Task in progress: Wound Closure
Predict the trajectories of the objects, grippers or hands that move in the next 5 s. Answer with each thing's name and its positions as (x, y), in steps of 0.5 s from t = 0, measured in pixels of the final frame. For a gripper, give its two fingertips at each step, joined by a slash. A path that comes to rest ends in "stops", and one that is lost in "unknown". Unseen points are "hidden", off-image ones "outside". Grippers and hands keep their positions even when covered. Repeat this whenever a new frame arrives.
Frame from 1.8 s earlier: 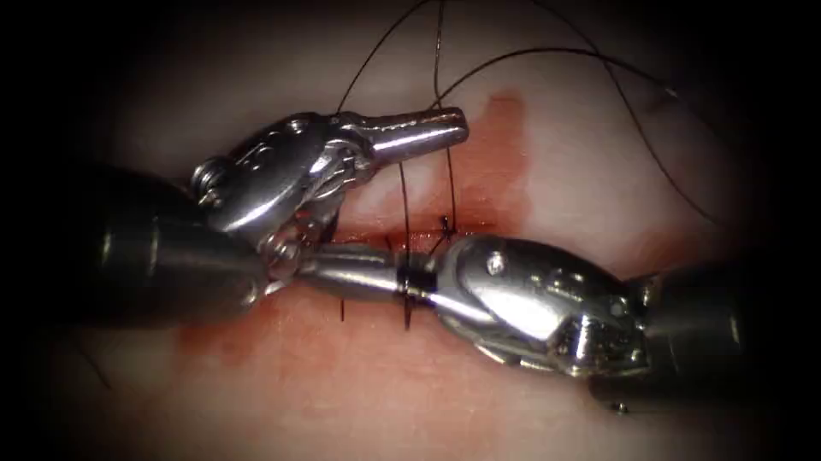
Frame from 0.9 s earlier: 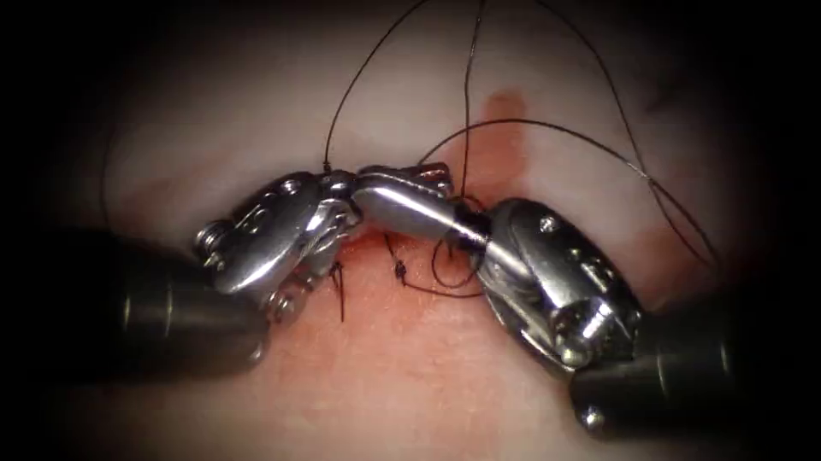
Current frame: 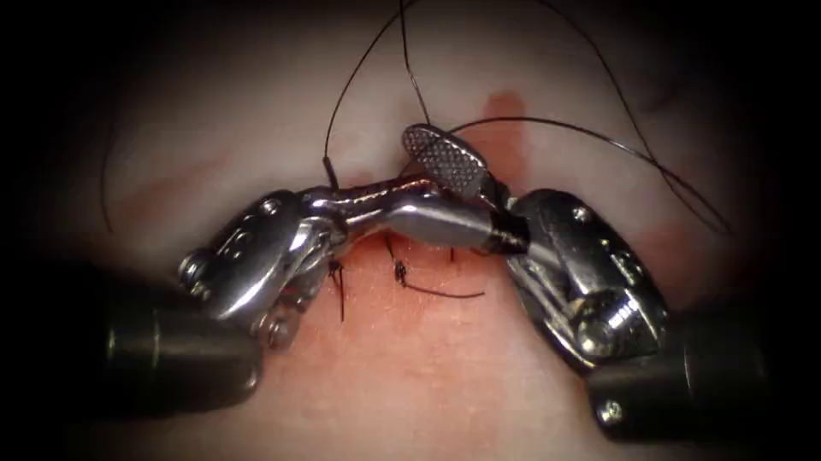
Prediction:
black suture thread: (500, 119) (507, 134) (507, 147) (500, 141) (488, 115) (459, 90) (434, 70) (432, 76) (439, 88) (445, 101) (443, 115)
short black suture tail: (409, 70) (407, 77) (408, 79) (394, 79) (368, 87) (354, 109) (345, 110) (357, 117) (390, 129) (423, 140) (464, 192)
left gripper: (431, 182)/(435, 196) (425, 200)/(430, 218) (434, 233)/(439, 251) (450, 229)/(455, 245) (444, 222)/(448, 237) (417, 180)/(422, 194) (385, 141)/(388, 155) (367, 149)/(371, 163) (359, 146)/(363, 161) (350, 144)/(354, 159) (355, 101)/(359, 116)
right gripper: (407, 132)/(387, 215) (444, 133)/(427, 201) (445, 127)/(430, 181) (467, 114)/(416, 170) (430, 78)/(368, 132) (404, 58)/(341, 110) (379, 58)/(316, 105) (366, 76)/(312, 118) (397, 102)/(362, 133) (428, 129)/(412, 148) (466, 189)/(461, 200)

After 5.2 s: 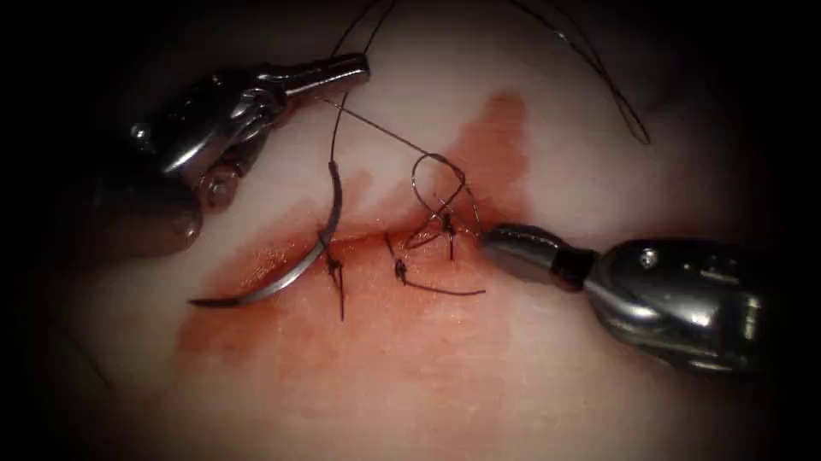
black suture thread: (436, 122) (436, 134) (452, 160) (457, 160) (462, 160) (417, 173) (428, 189) stops
short black suture tail: (485, 237) (473, 339) (500, 391) (480, 410) (450, 391) (398, 403) (341, 386) (330, 385) (330, 385) (329, 382) (334, 390)
left gripper: (364, 60)/(368, 74) (400, 0)/(404, 9) (443, 0)/(448, 0) outside outside outside outside outside outside outside outside
right gripper: (486, 233)/(481, 243) (484, 350)/(480, 364) (516, 444)/(511, 457) outside outside outside (530, 166)/(493, 251) (457, 143)/(415, 215) (405, 129)/(361, 195) (387, 129)/(345, 195) (372, 146)/(355, 176)

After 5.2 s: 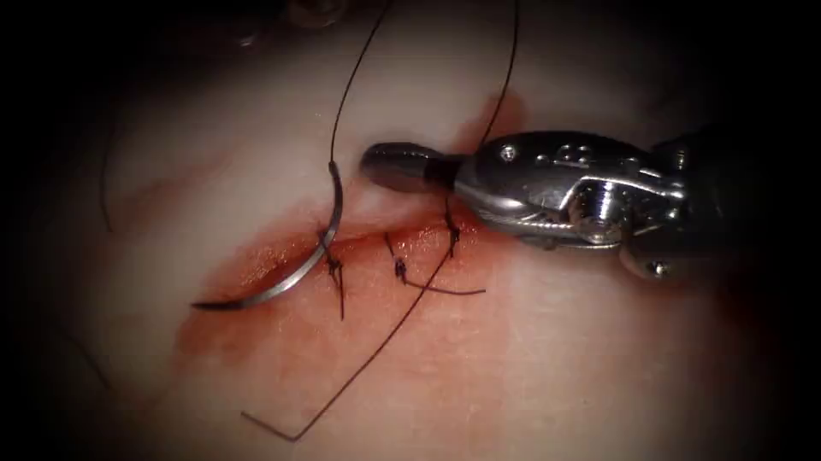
black suture thread: (436, 186) (475, 51) (513, 58) (513, 58) (513, 58) (513, 58) (513, 58) (552, 58) (545, 51) (531, 45) (520, 45)
short black suture tail: (336, 394) (336, 396) (336, 396) (336, 396) (336, 396) (336, 393) (344, 370) (359, 327) (339, 302) stops
left gripper: outside outside outside (422, 64)/(442, 119) (338, 225)/(361, 360) (339, 355)/(355, 431) (344, 369)/(346, 384) (376, 320)/(380, 338) (361, 297)/(364, 314) stops
right gripper: (364, 154)/(361, 166) (513, 155)/(480, 234) (611, 233)/(580, 328) (608, 251)/(577, 350) (607, 250)/(575, 354) (598, 250)/(566, 355) (561, 266)/(535, 376) (432, 205)/(416, 310) (436, 222)/(423, 316) (402, 211)/(389, 305) (380, 209)/(370, 283)

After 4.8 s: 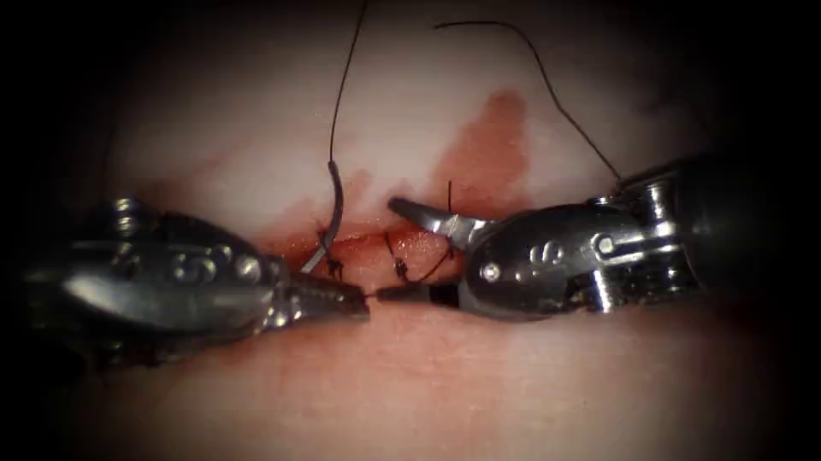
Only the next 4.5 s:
black suture thread: (520, 45) (520, 45) (517, 45) (513, 37) (513, 26) (513, 26) (513, 26) (488, 26) (336, 64) (336, 64)
short black suture tail: (341, 302) (346, 305) (343, 306) (303, 254) (199, 149) (173, 172) stops
left gripper: (364, 296)/(368, 314) (368, 298)/(371, 316) (366, 300)/(370, 317) (304, 258)/(306, 274) (169, 161)/(171, 175) (150, 156)/(168, 239) (145, 106)/(168, 181) (266, 161)/(285, 236) (321, 166)/(335, 229) (288, 162)/(300, 256)
right gripper: (390, 204)/(377, 295) (365, 218)/(359, 267) (356, 218)/(348, 269) (432, 218)/(418, 320) (571, 255)/(562, 375) (597, 248)/(588, 366) (539, 291)/(538, 309) (511, 220)/(508, 234) (552, 219)/(548, 239) (590, 198)/(578, 293)

